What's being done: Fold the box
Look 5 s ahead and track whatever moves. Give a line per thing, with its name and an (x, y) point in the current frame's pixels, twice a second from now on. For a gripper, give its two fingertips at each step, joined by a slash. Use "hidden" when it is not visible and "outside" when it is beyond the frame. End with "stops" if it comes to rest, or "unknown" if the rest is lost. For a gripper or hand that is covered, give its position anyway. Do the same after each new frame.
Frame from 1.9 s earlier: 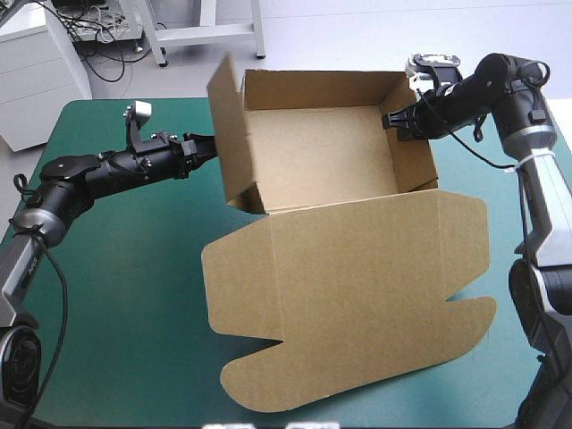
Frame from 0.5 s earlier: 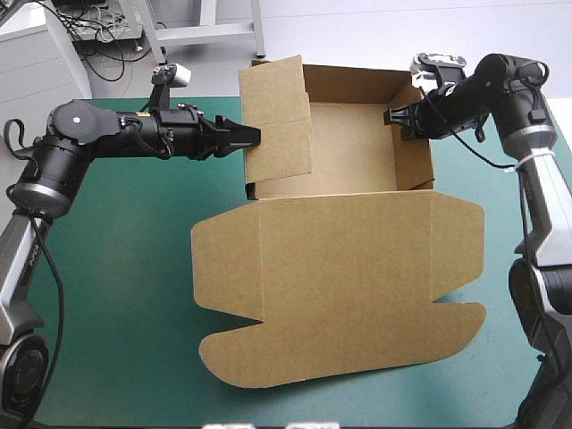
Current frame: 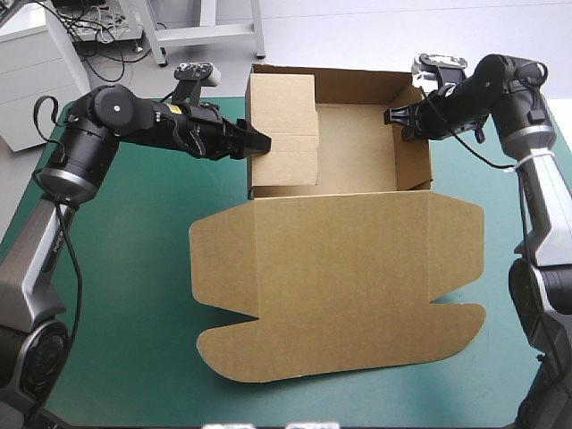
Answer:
brown cardboard box: (335, 227) (330, 226) (323, 228) (322, 234) (315, 245) (313, 257) (311, 262) (310, 263) (307, 263) stops
left gripper: (270, 140)/(269, 147) (266, 139)/(263, 146) (265, 142)/(255, 146) (250, 147)/(241, 150) (244, 157)/(236, 159) (245, 170)/(237, 171) (246, 176)/(238, 177) (247, 178)/(238, 178) (251, 181)/(231, 177) (245, 169)/(220, 165) (227, 151)/(200, 145)
right gripper: (402, 135)/(411, 132) (399, 136)/(408, 134) (395, 140)/(405, 139) (395, 144)/(404, 143) (387, 155)/(396, 154) (382, 168)/(391, 167) (380, 175)/(388, 174) (378, 177)/(387, 176) (366, 182)/(393, 178) (360, 177)/(398, 173) (362, 159)/(404, 155)

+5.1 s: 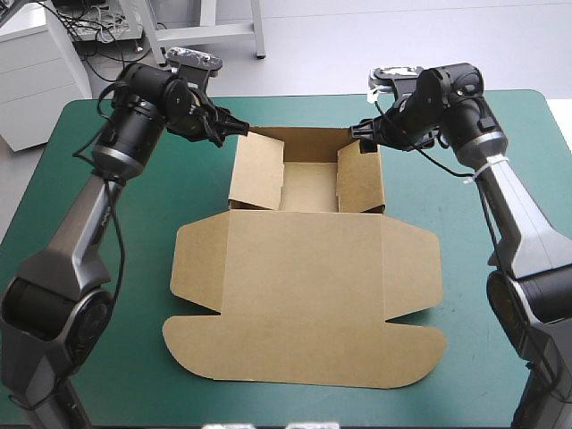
brown cardboard box: (306, 263) (306, 263) (306, 263) (307, 262) (326, 261) (373, 254) (419, 246) (445, 245) (460, 245) stops
left gripper: (220, 146)/(193, 139) (182, 150)/(168, 176) (122, 202)/(137, 222) (73, 246)/(111, 259) (74, 246)/(112, 260) (76, 246)/(114, 260) (78, 247)/(115, 261) (78, 247)/(115, 261) (76, 246)/(114, 260) (73, 244)/(112, 259) (71, 243)/(109, 257)
right gripper: (364, 152)/(406, 148) (367, 161)/(408, 156) (362, 180)/(401, 177) (361, 195)/(393, 194) (384, 190)/(394, 187) (430, 185)/(439, 182) (487, 185)/(496, 183) (521, 192)/(531, 189) (539, 190)/(553, 189) (536, 178)/(561, 182) (533, 166)/(568, 174)

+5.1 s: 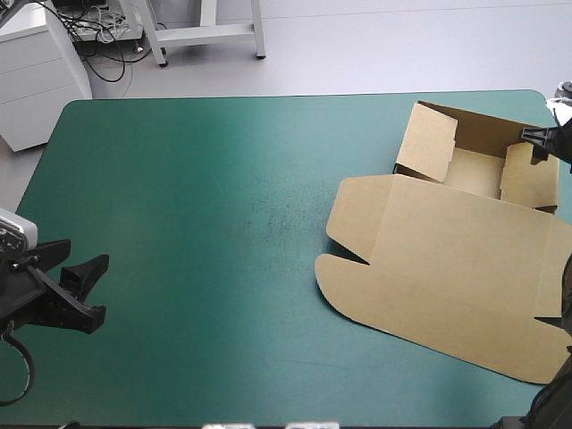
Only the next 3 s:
left gripper: (70, 242)/(108, 256) (47, 235)/(88, 247) (33, 239)/(78, 248) (50, 281)/(89, 290) (76, 313)/(111, 324) (100, 327)/(131, 339) (108, 326)/(139, 339)
right gripper: (533, 163)/(570, 172) (479, 158)/(490, 135) (409, 203)/(402, 170) (431, 272)/(458, 247) (444, 319)/(479, 300) (447, 341)/(479, 324) (445, 345)/(476, 328)

